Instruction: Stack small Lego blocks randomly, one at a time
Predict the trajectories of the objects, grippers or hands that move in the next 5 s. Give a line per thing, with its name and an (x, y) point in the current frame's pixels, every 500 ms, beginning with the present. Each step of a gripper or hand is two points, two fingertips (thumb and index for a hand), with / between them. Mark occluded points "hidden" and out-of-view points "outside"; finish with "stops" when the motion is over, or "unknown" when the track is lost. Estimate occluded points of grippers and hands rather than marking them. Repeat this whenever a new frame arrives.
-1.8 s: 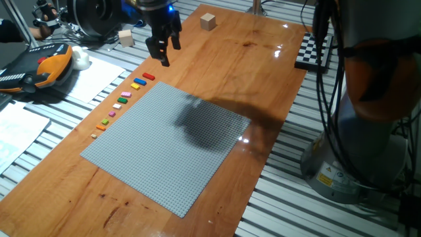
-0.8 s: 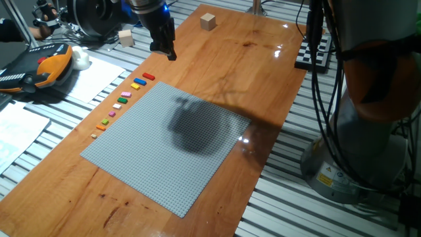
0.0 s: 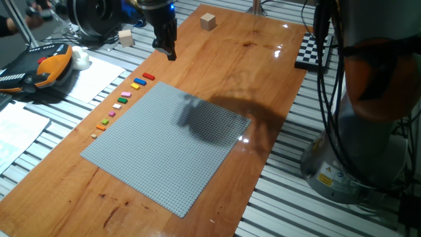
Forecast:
operator's hand: (38, 9)/(49, 4) outside outside outside outside (27, 6)/(33, 2) (24, 7)/(32, 3) (23, 8)/(32, 3) (25, 7)/(35, 3) (26, 9)/(37, 4) (28, 12)/(39, 5)
gripper: (172, 58)/(172, 58) (172, 58)/(172, 58) (169, 59)/(169, 59) (163, 62)/(163, 62) (151, 61)/(151, 61) (150, 61)/(150, 61) (143, 61)/(148, 56) (136, 62)/(140, 57) (139, 67)/(144, 62) (143, 73)/(147, 68) (143, 75)/(147, 70)

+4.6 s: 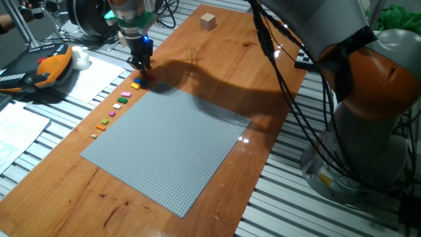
red Lego brick: (149, 76) (149, 76) (149, 76) (149, 77) (148, 76) (150, 80) (157, 92) (157, 96) (157, 98) stops
gripper: (143, 73)/(147, 68) (143, 75)/(148, 71) (144, 78)/(149, 73) (145, 78)/(149, 73) (145, 77)/(148, 74) (146, 79)/(149, 76) (154, 92)/(157, 89) (154, 97)/(157, 94) (154, 98)/(157, 95) stops

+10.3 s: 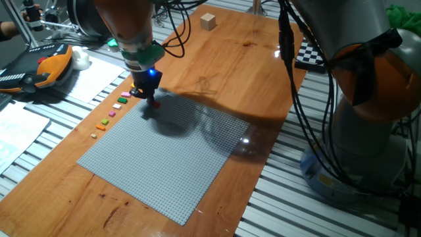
operator's hand: (26, 15)/(39, 7) (28, 16)/(41, 9) (25, 14)/(38, 6) (24, 12)/(36, 5) (24, 9)/(34, 4) (23, 7)/(32, 3) (24, 9)/(34, 3) stops
gripper: (150, 100)/(150, 100) (150, 102)/(150, 102) (150, 104)/(150, 104) (143, 95)/(144, 93) (134, 87)/(139, 81) (133, 77)/(139, 72) (135, 78)/(140, 73) (136, 81)/(141, 76) (137, 82)/(141, 78) stops

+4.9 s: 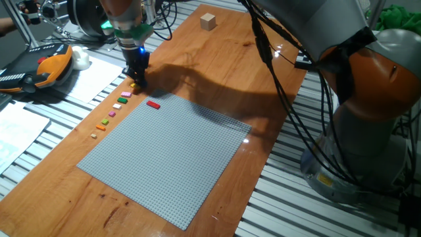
blue Lego brick: (141, 82) (141, 81) (147, 90) (151, 102) stops
gripper: (138, 83)/(141, 80) (139, 82)/(142, 80) (145, 92)/(149, 89) (148, 101)/(151, 98) (149, 103)/(152, 101) (148, 104)/(151, 102) stops

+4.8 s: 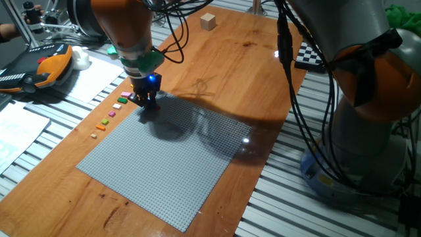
gripper: (147, 108)/(153, 103) (145, 102)/(150, 97) (147, 99)/(148, 98) stops

